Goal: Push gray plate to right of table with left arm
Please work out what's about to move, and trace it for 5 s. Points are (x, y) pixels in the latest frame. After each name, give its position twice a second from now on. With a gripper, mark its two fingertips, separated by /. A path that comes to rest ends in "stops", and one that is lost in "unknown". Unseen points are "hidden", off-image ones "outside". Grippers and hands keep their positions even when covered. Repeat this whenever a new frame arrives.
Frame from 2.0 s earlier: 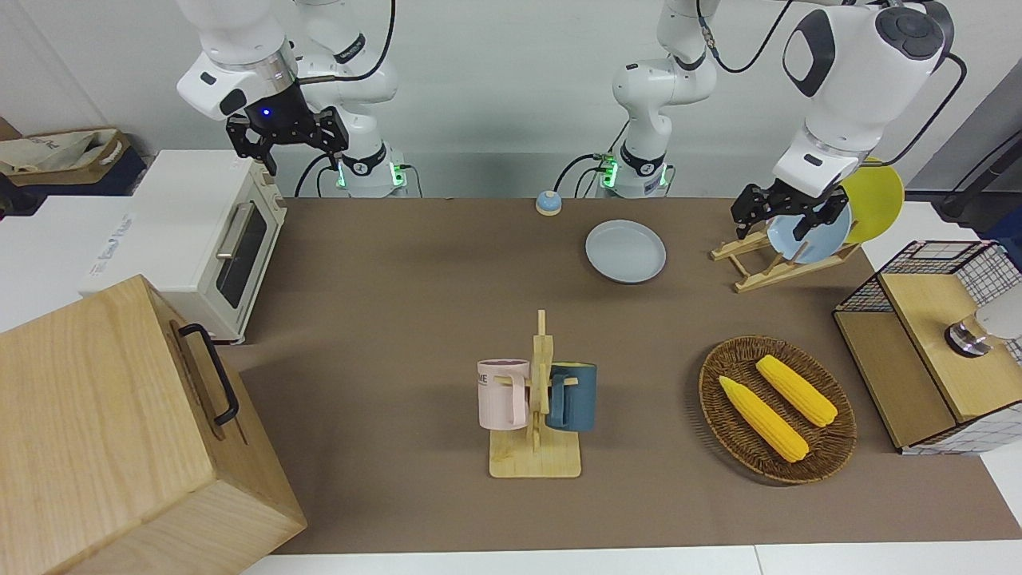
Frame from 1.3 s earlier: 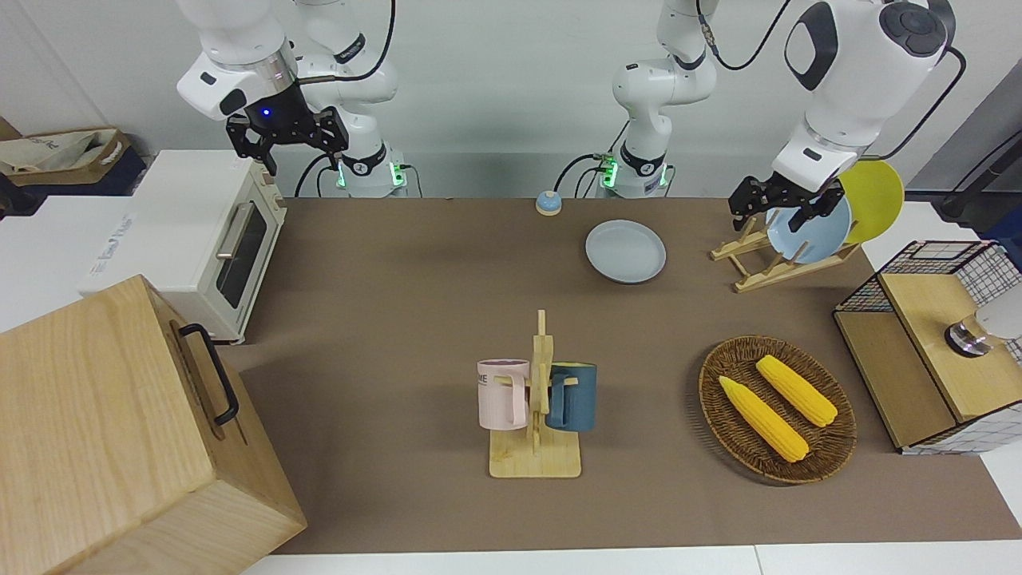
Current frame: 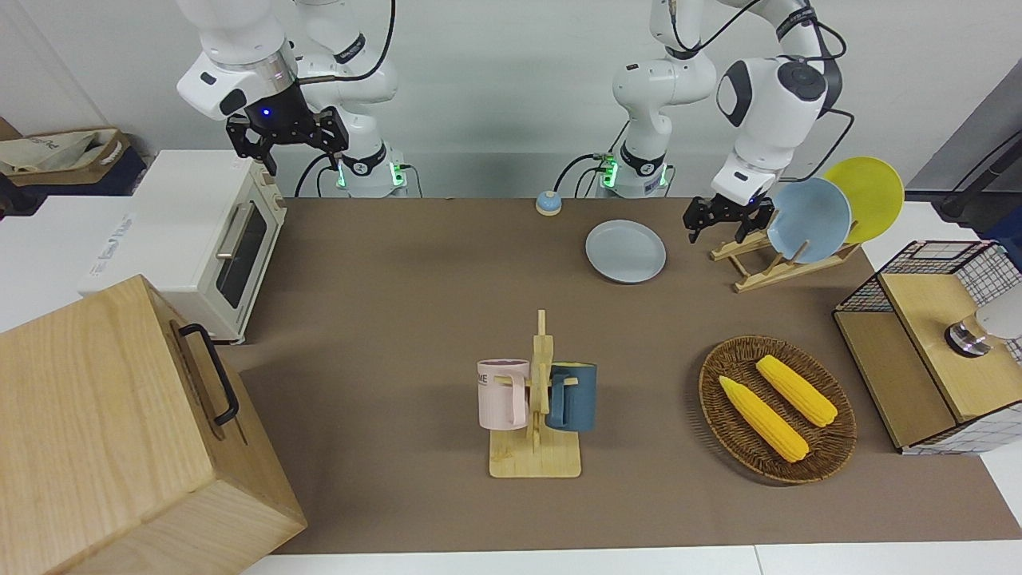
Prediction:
gray plate: (624, 251) (624, 251) (624, 251) (624, 251) (626, 253) (632, 261) (631, 264) (617, 269) (602, 274) (569, 275) (528, 272)
robot's left gripper: (694, 239)/(737, 239) (670, 251)/(710, 251) (660, 253)/(699, 254) (654, 263)/(691, 264) (653, 268)/(685, 269) (666, 270)/(670, 270) (667, 269)/(668, 269) (662, 270)/(663, 270) (640, 275)/(641, 275) (606, 275)/(607, 275) (565, 271)/(565, 271)

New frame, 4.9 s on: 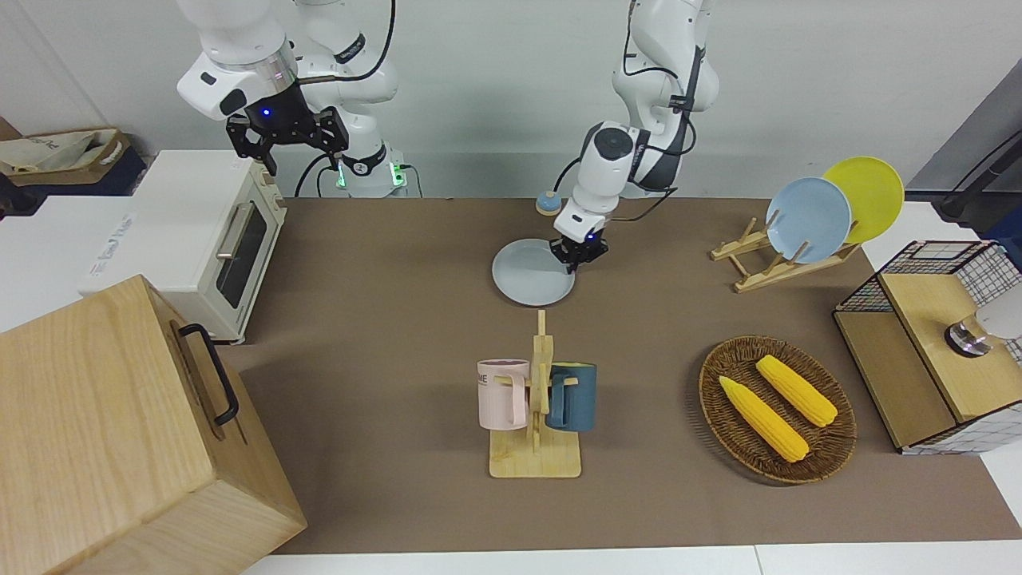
gray plate: (533, 272) (490, 272) (465, 272) (443, 273) (433, 276) stops
robot's left gripper: (571, 271)/(572, 271) (528, 270)/(528, 270) (500, 269)/(501, 269) (481, 273)/(482, 272) (471, 274)/(472, 274) (470, 274)/(472, 274) (461, 277)/(484, 274) (458, 276)/(496, 272) (475, 280)/(514, 278) (509, 278)/(549, 278) (567, 266)/(609, 269)

